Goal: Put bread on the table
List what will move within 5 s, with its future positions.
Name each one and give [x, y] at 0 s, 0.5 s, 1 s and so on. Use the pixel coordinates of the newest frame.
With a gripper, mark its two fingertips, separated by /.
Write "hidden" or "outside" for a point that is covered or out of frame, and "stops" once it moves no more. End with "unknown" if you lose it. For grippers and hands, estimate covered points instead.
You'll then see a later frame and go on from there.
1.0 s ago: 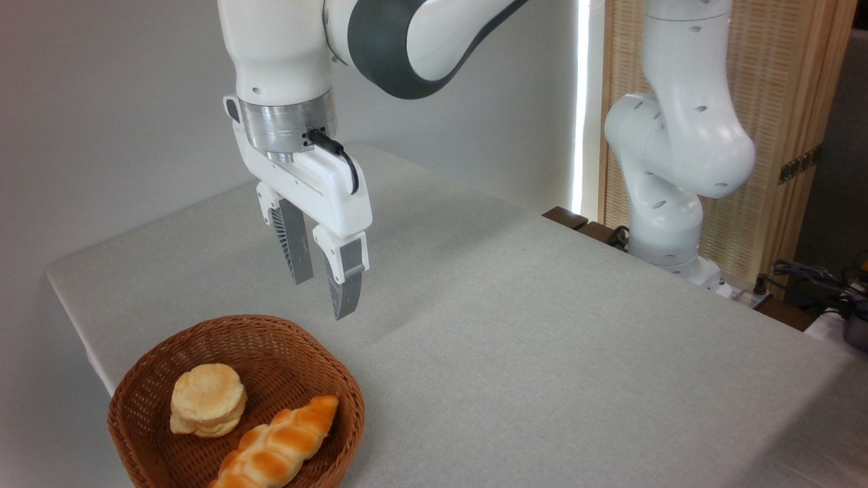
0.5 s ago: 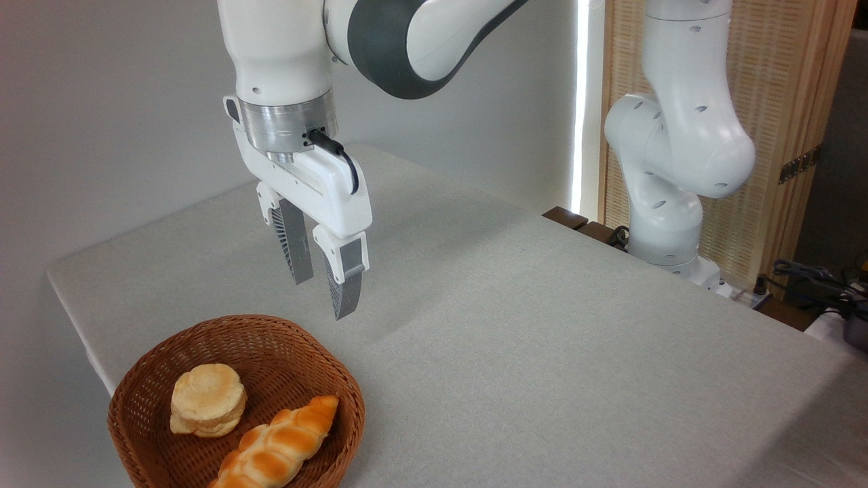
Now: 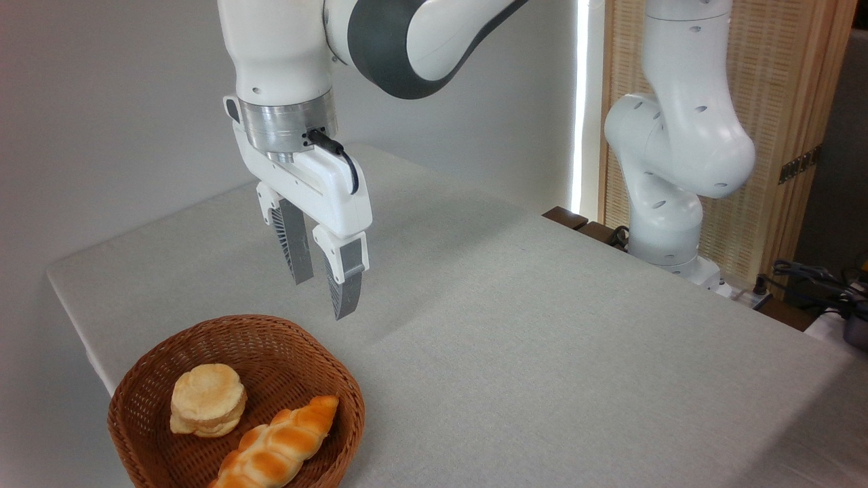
robot gripper: [304, 281]/[345, 316] [304, 281]/[345, 316] [304, 281]/[345, 316] [304, 281]/[345, 316] [303, 281]/[344, 316] [273, 300]/[312, 338] [222, 337]/[258, 378] [208, 361]/[240, 402] [202, 374]/[232, 415] [203, 375]/[230, 413] [202, 374]/[225, 406]

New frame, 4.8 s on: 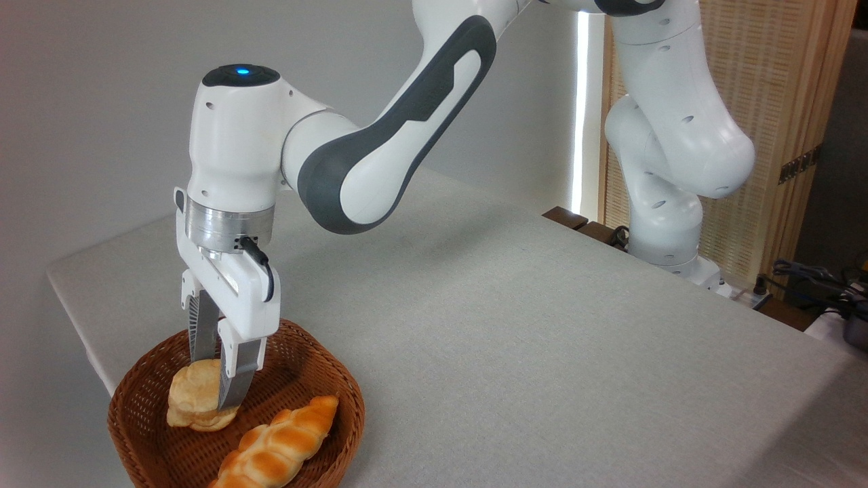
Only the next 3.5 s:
round layered bread: [203, 394] [201, 396] [221, 374] [292, 316] [337, 293] [344, 299] stops
robot gripper: [203, 374]/[228, 408] [201, 375]/[222, 404] [219, 352]/[240, 377] [283, 292]/[309, 316] [326, 271]/[353, 293] [330, 267]/[365, 294] [302, 271]/[342, 302] [292, 282]/[335, 313]

